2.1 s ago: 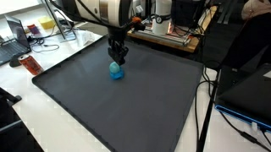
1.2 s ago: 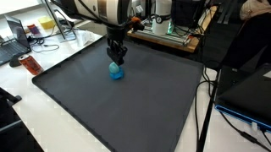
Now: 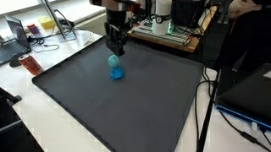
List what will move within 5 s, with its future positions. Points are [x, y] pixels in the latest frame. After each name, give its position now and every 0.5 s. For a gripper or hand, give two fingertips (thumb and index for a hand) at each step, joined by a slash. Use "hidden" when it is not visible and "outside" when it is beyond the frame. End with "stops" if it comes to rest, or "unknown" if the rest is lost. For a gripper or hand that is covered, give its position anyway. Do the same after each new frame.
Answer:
teal ladle with black handle: [114, 57] [112, 55] [112, 54] [114, 60] [117, 66] [120, 71] [118, 72] [117, 69] [117, 66] [117, 65] [114, 64]
gripper: [113, 46]/[118, 50] [111, 42]/[117, 46] [112, 38]/[118, 43] [114, 46]/[120, 51] [121, 54]/[127, 60] [124, 60]/[129, 66] [123, 62]/[128, 68] [123, 58]/[127, 65] [120, 54]/[125, 60] [119, 53]/[123, 58] [114, 51]/[119, 56]

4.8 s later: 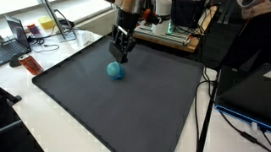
teal ladle with black handle: [115, 65] [112, 64] [112, 68] [112, 69] [111, 69] [111, 70] [111, 71] [110, 72] [110, 73] [110, 74] [112, 76]
human hand: outside [233, 4]/[236, 11] [224, 8]/[225, 16] [222, 5]/[221, 12] outside outside outside outside outside outside [222, 1]/[218, 5]
gripper: [116, 52]/[121, 57] [111, 50]/[117, 55] [110, 55]/[115, 59] [110, 57]/[115, 60] [108, 56]/[112, 59] [108, 57]/[113, 59] [108, 59]/[111, 62] [107, 59]/[109, 61] [108, 61]/[109, 63] [107, 63]/[107, 63] [110, 65]/[109, 65]

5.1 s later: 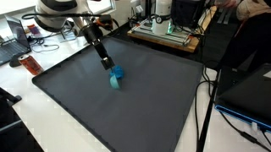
teal ladle with black handle: [113, 77] [116, 79] [117, 77] [113, 76] [106, 76] [103, 75] [100, 72] [102, 68] [109, 64] [112, 60] [123, 55]
gripper: [111, 66]/[110, 66] [115, 69]/[114, 69] [115, 66]/[113, 66] [112, 65]/[111, 64] [104, 66]/[104, 65] [101, 65]/[102, 66] [98, 60]/[100, 61] [99, 55]/[102, 57] [107, 52]/[110, 55] [109, 47]/[112, 49] [120, 43]/[124, 45]

